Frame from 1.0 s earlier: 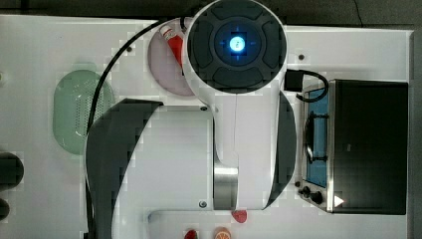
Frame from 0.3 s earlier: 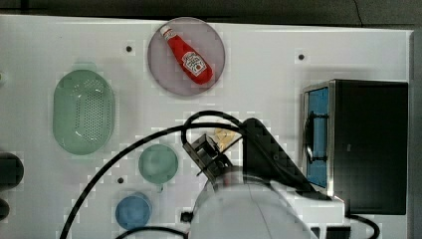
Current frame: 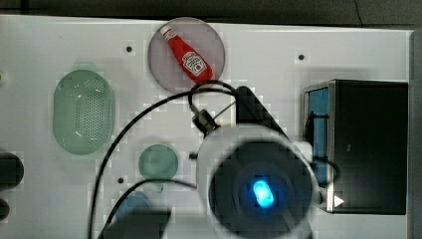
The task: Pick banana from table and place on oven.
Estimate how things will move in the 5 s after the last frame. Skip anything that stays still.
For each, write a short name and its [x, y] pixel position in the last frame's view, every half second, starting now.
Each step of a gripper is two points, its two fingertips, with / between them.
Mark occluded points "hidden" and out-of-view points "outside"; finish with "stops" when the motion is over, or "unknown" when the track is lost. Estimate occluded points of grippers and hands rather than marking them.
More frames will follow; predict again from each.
peeled yellow banana: hidden [222, 138] [222, 138] hidden hidden hidden hidden hidden [175, 130] stops
gripper: [239, 168]/[210, 129] [235, 152]/[214, 124] [233, 149]/[215, 125] [223, 155]/[206, 134] [218, 159]/[206, 143] [214, 143]/[209, 136] [218, 143]/[212, 135] [218, 134]/[209, 123] [295, 126]/[286, 113] [372, 150]/[362, 139] [391, 169]/[377, 156]

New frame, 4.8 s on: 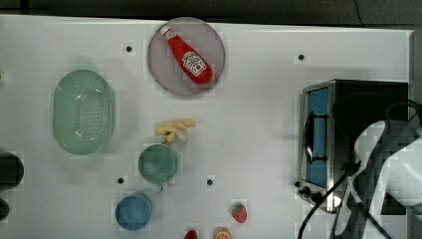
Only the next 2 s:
gripper: [391, 164]/[381, 155] [395, 162]/[372, 144] [403, 144]/[366, 123] [412, 172]/[367, 141] [336, 171]/[298, 127]

